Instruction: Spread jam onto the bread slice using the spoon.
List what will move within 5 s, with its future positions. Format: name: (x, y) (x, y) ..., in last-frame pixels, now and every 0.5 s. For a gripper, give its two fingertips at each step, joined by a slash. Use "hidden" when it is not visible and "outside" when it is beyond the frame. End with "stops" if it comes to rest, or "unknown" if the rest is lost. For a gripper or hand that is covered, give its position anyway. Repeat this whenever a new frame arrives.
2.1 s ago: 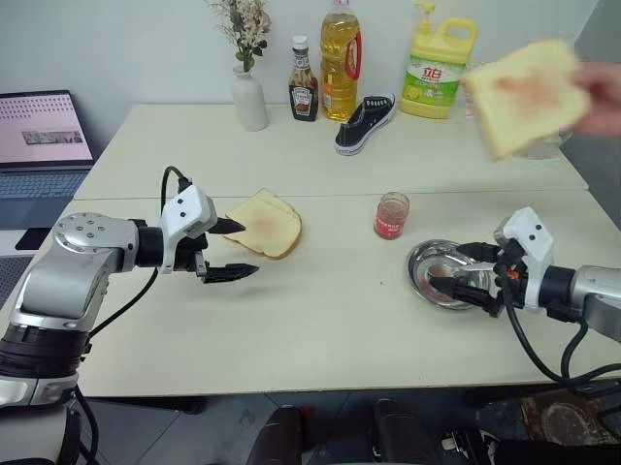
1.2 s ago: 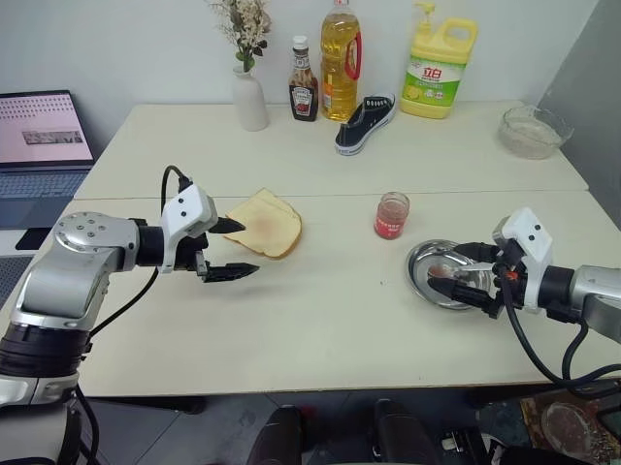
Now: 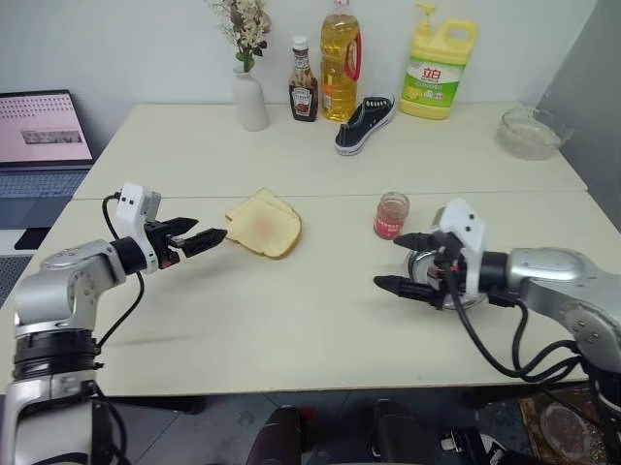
white bread slice: (264, 228) (264, 228) (264, 228) (288, 242) (319, 259) (323, 293) (313, 299) stops
left gripper: (228, 232)/(199, 221) (246, 234)/(225, 236) (247, 234)/(233, 235) (268, 239)/(258, 236) (297, 246)/(286, 236) (300, 281)/(293, 267) (296, 280)/(292, 260) (320, 274)/(314, 227) (354, 294)/(351, 242) (357, 287)/(351, 235) (354, 289)/(350, 237)
right gripper: (374, 280)/(393, 240) (345, 274)/(365, 235) (348, 272)/(369, 232) (370, 285)/(389, 243) (395, 303)/(411, 256) (400, 311)/(417, 268) (402, 313)/(420, 271) (490, 277)/(528, 275) (503, 243)/(514, 272) (489, 244)/(498, 272) (481, 241)/(488, 269)

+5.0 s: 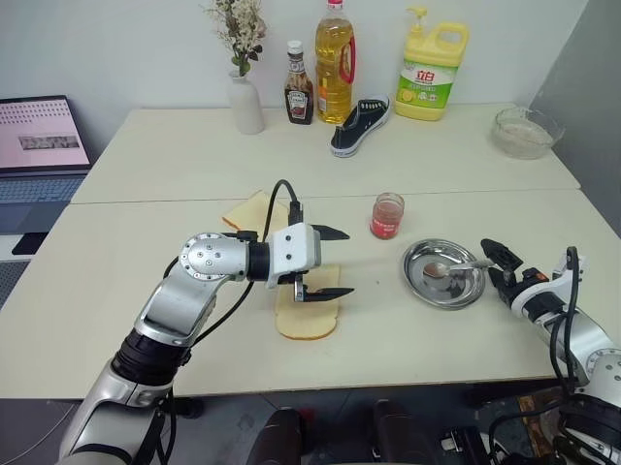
metal spoon: (462, 269) (462, 262) (463, 253) (453, 204) (420, 169) (406, 188) (395, 204) (395, 200) (408, 186) (413, 172) (388, 160)
left gripper: (354, 289)/(350, 237) (351, 286)/(346, 236) (349, 284)/(344, 233) (342, 261)/(331, 213) (343, 241)/(325, 197) (342, 238)/(323, 196) (342, 236)/(322, 195) (342, 236)/(322, 194) (343, 234)/(323, 192) (333, 234)/(314, 191) (304, 253)/(285, 209)
right gripper: (481, 241)/(488, 269) (484, 239)/(490, 260) (488, 236)/(492, 249) (475, 180)/(478, 188) (429, 143)/(432, 149) (407, 166)/(410, 171) (391, 186)/(395, 190) (395, 180)/(399, 185) (421, 163)/(424, 169) (437, 148)/(439, 155) (416, 136)/(418, 145)

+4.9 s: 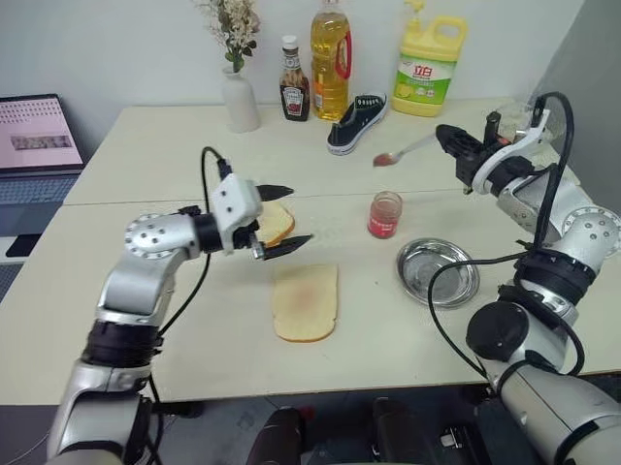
metal spoon: (408, 149) (326, 208) (316, 270) (313, 267) (310, 262) (307, 257) (318, 275) (338, 277) (318, 274) (336, 279) (322, 272)
left gripper: (313, 235)/(295, 191) (273, 315)/(253, 269) (266, 348)/(244, 298) (268, 342)/(246, 294) (270, 340)/(249, 292) (273, 337)/(251, 291) (271, 336)/(249, 291) (271, 337)/(250, 291) (276, 337)/(255, 291) (276, 334)/(256, 288) (278, 331)/(258, 285)
right gripper: (437, 127)/(439, 136) (347, 179)/(351, 187) (321, 238)/(325, 243) (311, 242)/(316, 240) (308, 237)/(313, 233) (305, 232)/(310, 227) (329, 246)/(333, 248) (351, 249)/(355, 254) (331, 244)/(334, 249) (349, 251)/(352, 256) (332, 243)/(336, 248)

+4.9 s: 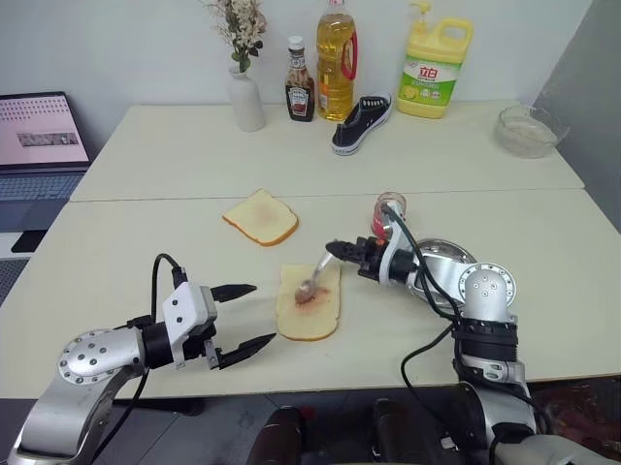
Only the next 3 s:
metal spoon: (316, 274) (343, 263) (416, 226) (462, 246) (474, 265) (470, 270) (467, 271)
left gripper: (277, 333)/(257, 287) (281, 324)/(263, 279) (340, 285)/(328, 235) (377, 286)/(371, 240) (387, 289)/(381, 244) (354, 271)/(343, 229) (311, 255)/(297, 216)
right gripper: (326, 245)/(330, 250) (355, 236)/(359, 241) (435, 202)/(438, 209) (486, 227)/(489, 235) (495, 239)/(499, 250) (511, 218)/(514, 229) (504, 222)/(541, 218)

